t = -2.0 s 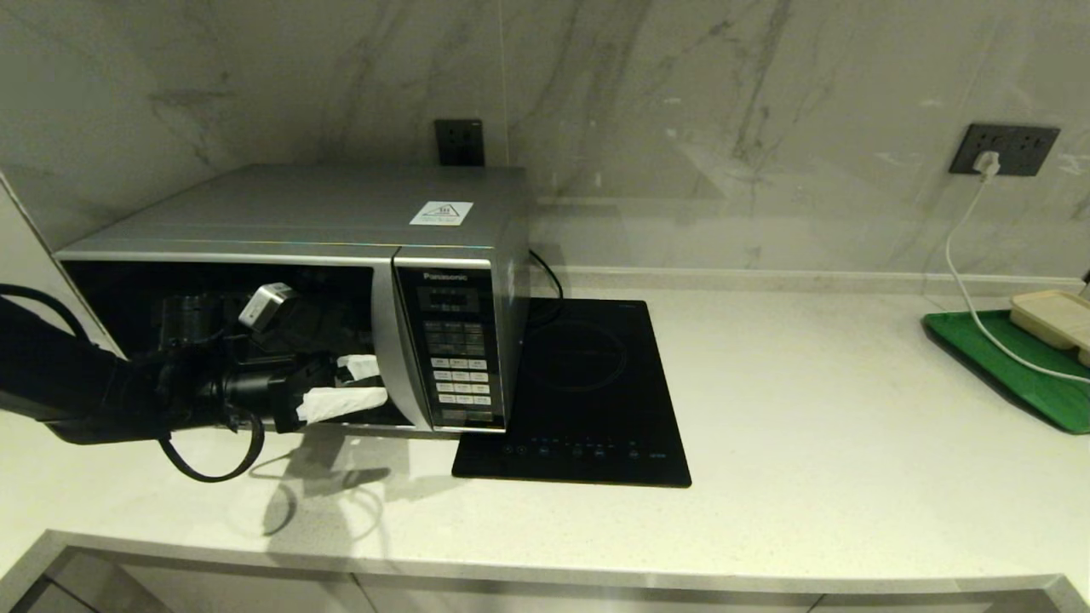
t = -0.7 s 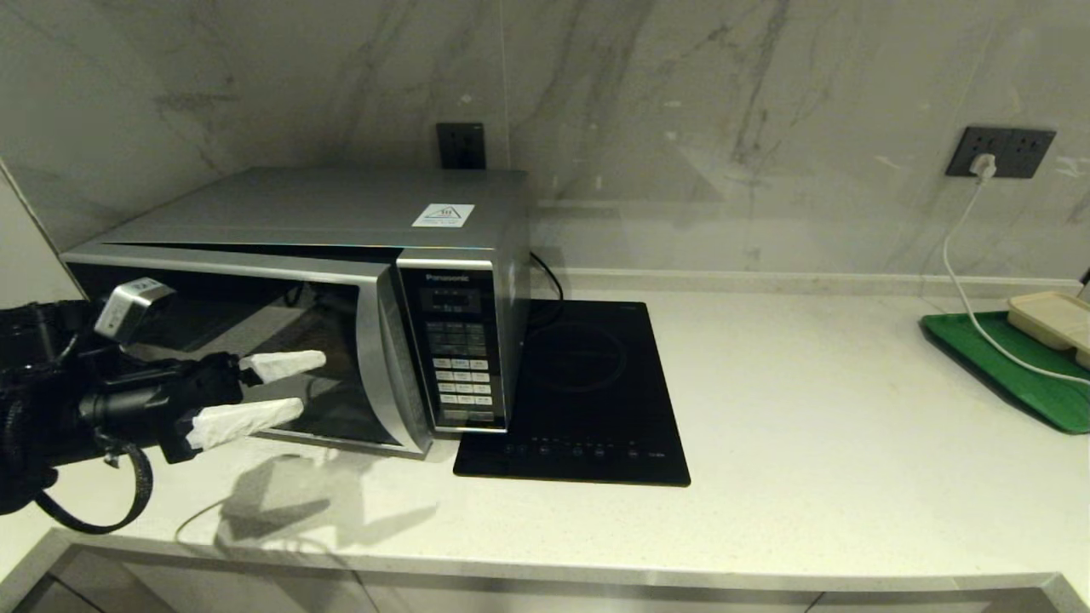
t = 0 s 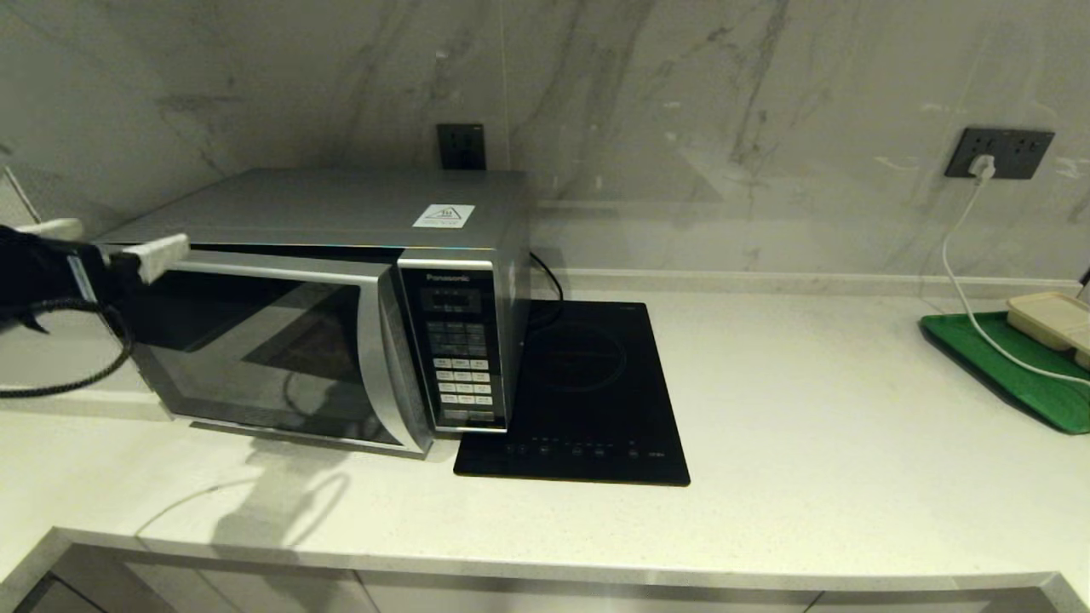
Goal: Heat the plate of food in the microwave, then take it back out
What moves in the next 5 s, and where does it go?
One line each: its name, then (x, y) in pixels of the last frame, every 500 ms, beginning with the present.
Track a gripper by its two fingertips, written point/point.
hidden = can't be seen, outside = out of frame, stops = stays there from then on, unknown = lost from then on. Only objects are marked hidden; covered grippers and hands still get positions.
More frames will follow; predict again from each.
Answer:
silver microwave door: (254, 354) (254, 354) (254, 354) (254, 354) (254, 354) (254, 354) (254, 354) (254, 354) (247, 364) (211, 397) (106, 444)
robot's left gripper: (113, 244)/(218, 257) (12, 150)/(148, 180) (51, 183)/(173, 198) (130, 162)/(183, 163) (299, 185)/(302, 185) (356, 217)/(358, 217) (353, 249)/(355, 249) (358, 261)/(360, 261) (336, 273)/(338, 273) (260, 314)/(263, 315) (47, 363)/(51, 363)

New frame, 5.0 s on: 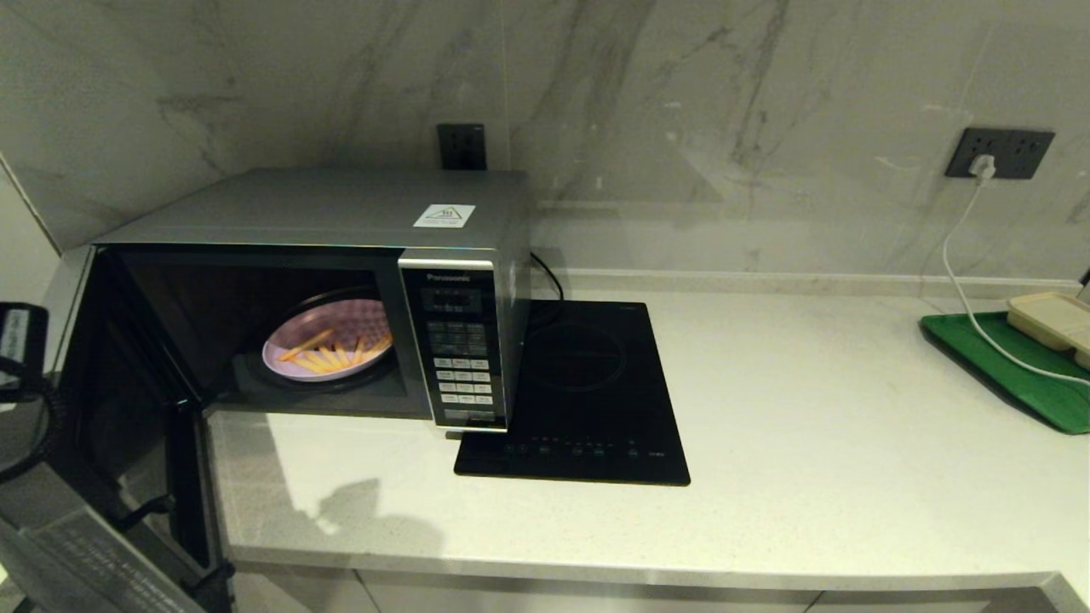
silver microwave door: (106, 444) (72, 445) (55, 443) (47, 438) (39, 433) stops
robot's left gripper: (47, 363)/(51, 363) (74, 362)/(78, 363) (44, 400)/(49, 400) outside outside (124, 415)/(127, 412) (213, 399)/(214, 397) (249, 393)/(257, 342) (282, 418)/(292, 345) (298, 422)/(308, 347) (308, 417)/(318, 343)

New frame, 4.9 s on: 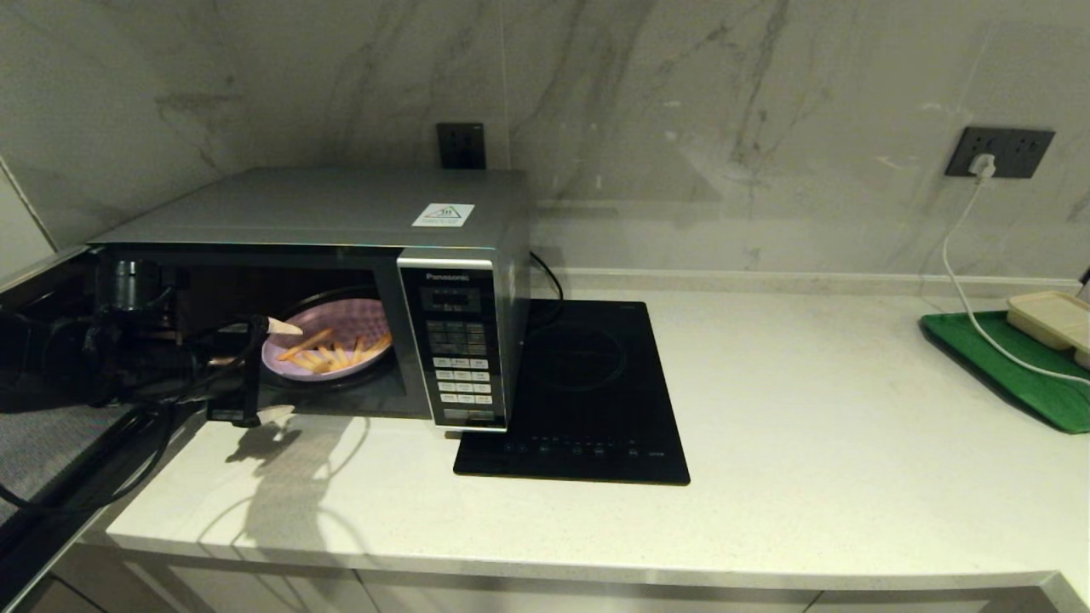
purple plate of fries: (330, 339) (330, 339) (330, 339) (330, 339) (329, 341) (328, 343) (327, 346) (327, 346) (327, 346) (323, 353) (315, 370)
robot's left gripper: (307, 416)/(317, 342) (311, 427)/(322, 353) (307, 448)/(324, 373) (313, 443)/(331, 370) (316, 447)/(335, 373) (314, 452)/(334, 378) (323, 425)/(330, 397) (335, 397)/(336, 394) (339, 394)/(340, 391) (309, 408)/(310, 405) (299, 407)/(300, 403)

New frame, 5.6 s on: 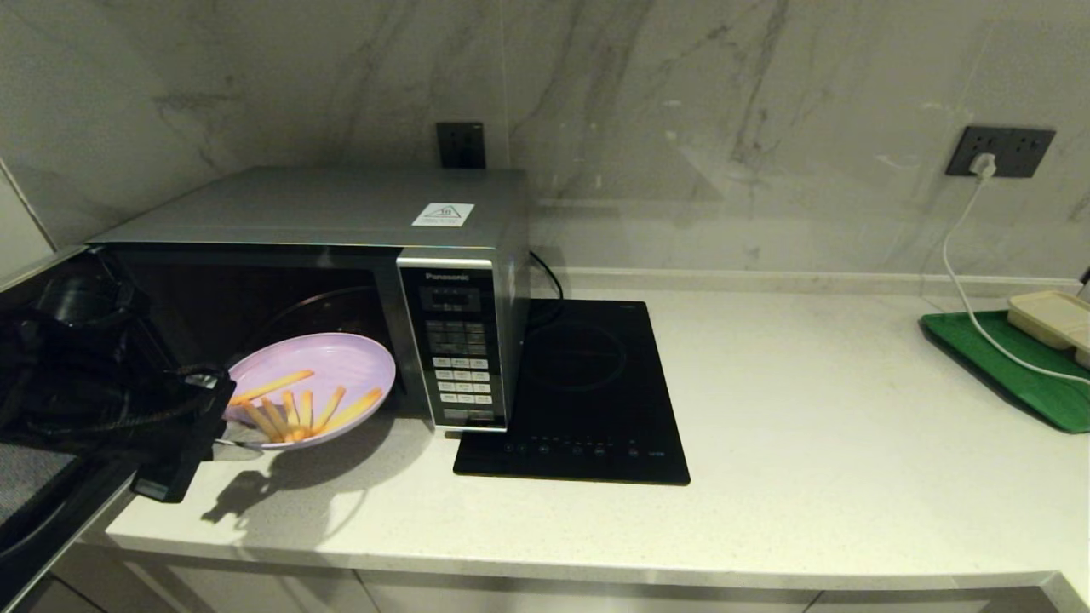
purple plate of fries: (305, 390) (308, 478) (357, 530) (416, 521) (489, 511) (549, 500) (611, 490) (609, 468) stops
robot's left gripper: (276, 461)/(278, 456) (247, 558)/(250, 553) (275, 594)/(280, 590) (329, 561)/(334, 560) (421, 547)/(425, 545) (467, 550)/(471, 547) (542, 536)/(546, 533) (549, 516)/(553, 513) (549, 508)/(552, 505) (546, 526)/(550, 523) (555, 515)/(558, 513)

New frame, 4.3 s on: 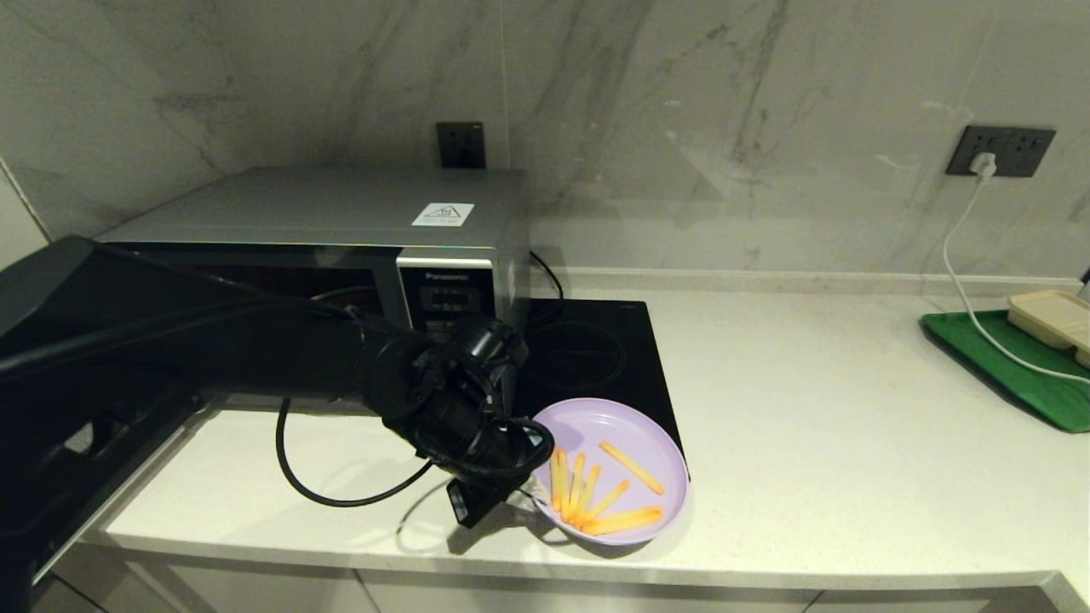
robot's left gripper: (549, 517)/(553, 514) (550, 526)/(554, 523) (556, 514)/(559, 511) (537, 528)/(574, 502) (516, 527)/(578, 483) (453, 541)/(541, 478) (255, 508)/(318, 474) (24, 365)/(28, 363) outside outside outside

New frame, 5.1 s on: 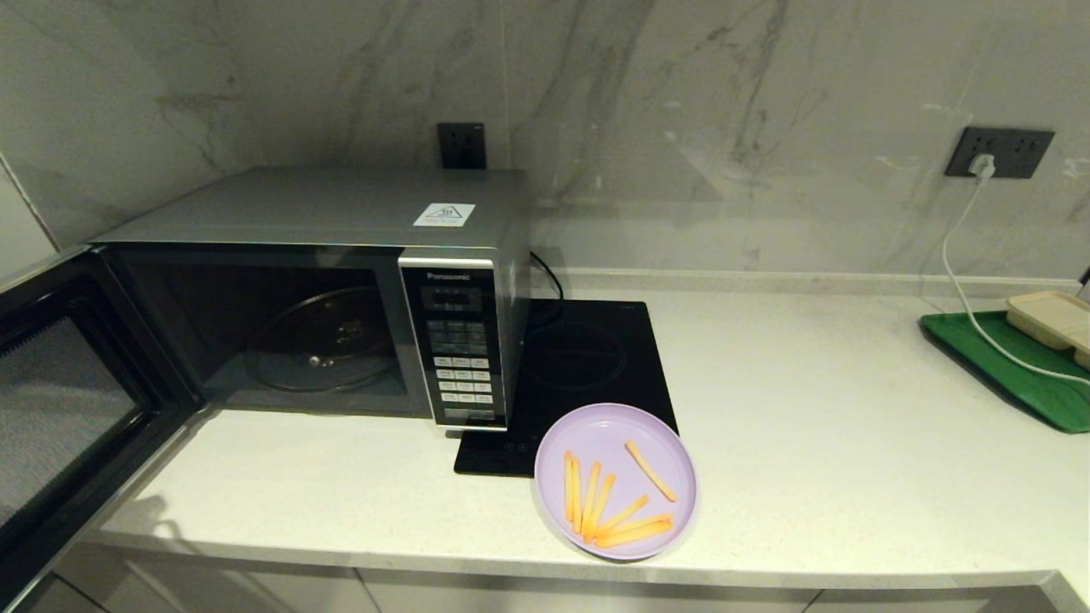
silver microwave door: (37, 431) (125, 420) (202, 409) (211, 401) (219, 392) (229, 382) (243, 366) (253, 355) (257, 350) stops
robot's left gripper: outside outside (106, 321)/(109, 320) (158, 288)/(161, 286) (193, 406)/(196, 405) (203, 386)/(206, 384) (325, 387)/(327, 386) (366, 349)/(369, 348) (377, 346)/(379, 346) (387, 311)/(389, 310) (391, 309)/(393, 308)

